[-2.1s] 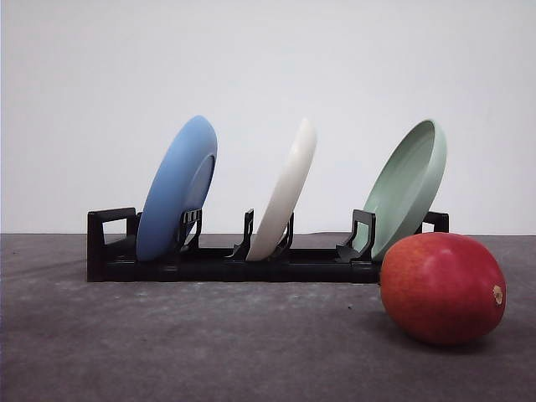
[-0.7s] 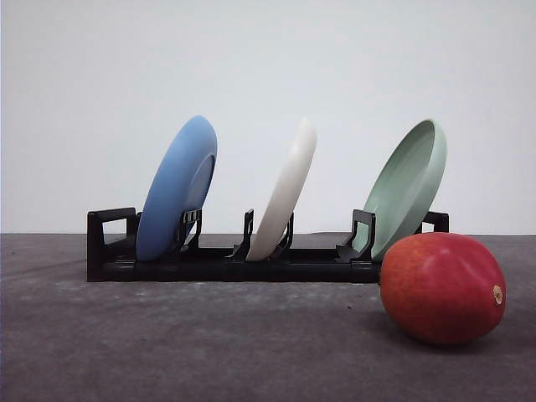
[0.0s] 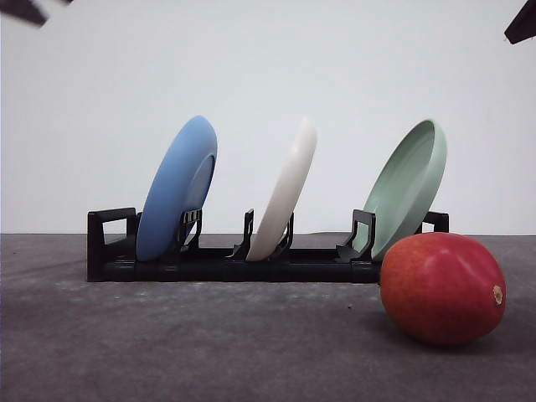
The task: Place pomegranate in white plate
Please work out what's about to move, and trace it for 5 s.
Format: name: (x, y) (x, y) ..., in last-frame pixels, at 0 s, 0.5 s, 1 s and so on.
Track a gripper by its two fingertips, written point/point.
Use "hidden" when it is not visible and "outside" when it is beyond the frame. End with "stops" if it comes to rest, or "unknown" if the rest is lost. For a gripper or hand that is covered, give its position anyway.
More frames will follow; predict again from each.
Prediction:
white plate: (283, 190) (283, 190) (283, 190) (282, 189) (282, 189) (281, 187) (277, 166) (269, 117) (257, 78) (248, 80) (242, 157)
robot's left gripper: (54, 16)/outside (198, 32)/(219, 15) (274, 137)/(304, 137) (300, 179)/(330, 184) (312, 182)/(323, 184) (320, 166)/(321, 166) (315, 153)/(316, 153) (307, 63)/(308, 62) outside (255, 39)/(256, 39) (224, 197)/(224, 198)

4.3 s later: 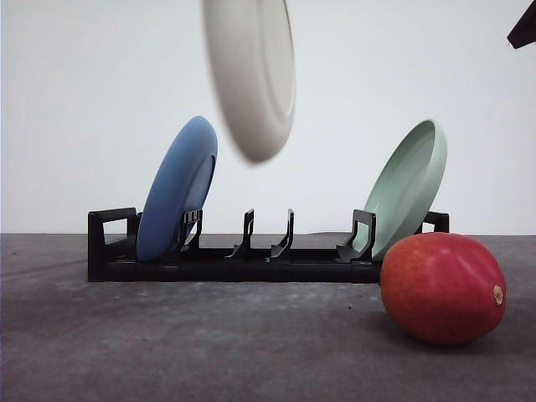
white plate: (250, 54) (244, 131) (238, 208) (232, 280) (227, 302) (223, 318) stops
robot's left gripper: outside (233, 131)/(233, 131) (212, 288)/(211, 290) (220, 290)/(212, 325) (231, 306)/(231, 355) (190, 181)/(211, 177) (71, 107)/(98, 96) outside/(6, 107) outside outside outside
robot's right gripper: (510, 33)/outside (511, 35)/outside (511, 35)/outside (510, 35)/outside (510, 35)/outside (510, 35)/outside (510, 35)/outside (497, 23)/(527, 57) (448, 118)/(491, 140) (384, 212)/(459, 228) (385, 298)/(454, 304)

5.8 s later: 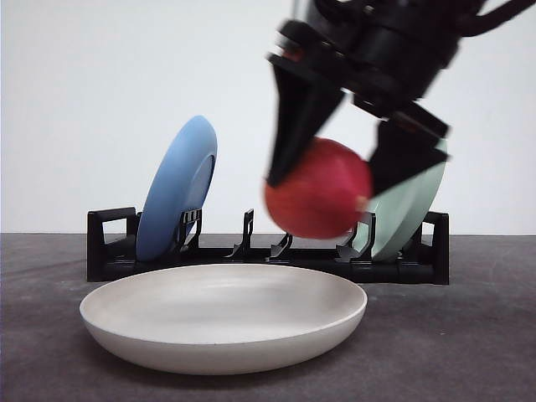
red pomegranate: (318, 188) (249, 240) (233, 268) (232, 276) stops
robot's right gripper: (268, 189)/(319, 210) (197, 256)/(254, 268) (182, 284)/(261, 294) (216, 132)/(279, 160) (365, 151)/(420, 175) (429, 180)/(473, 196) (445, 179)/(448, 180) stops

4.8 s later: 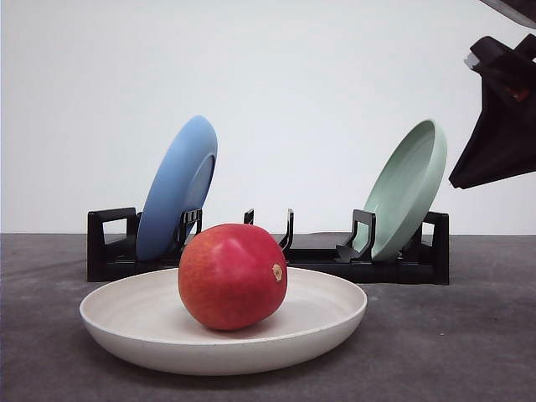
robot's right gripper: (444, 178)/(447, 179) (444, 178)/(448, 179) (448, 179)/(451, 180) outside outside outside outside outside stops

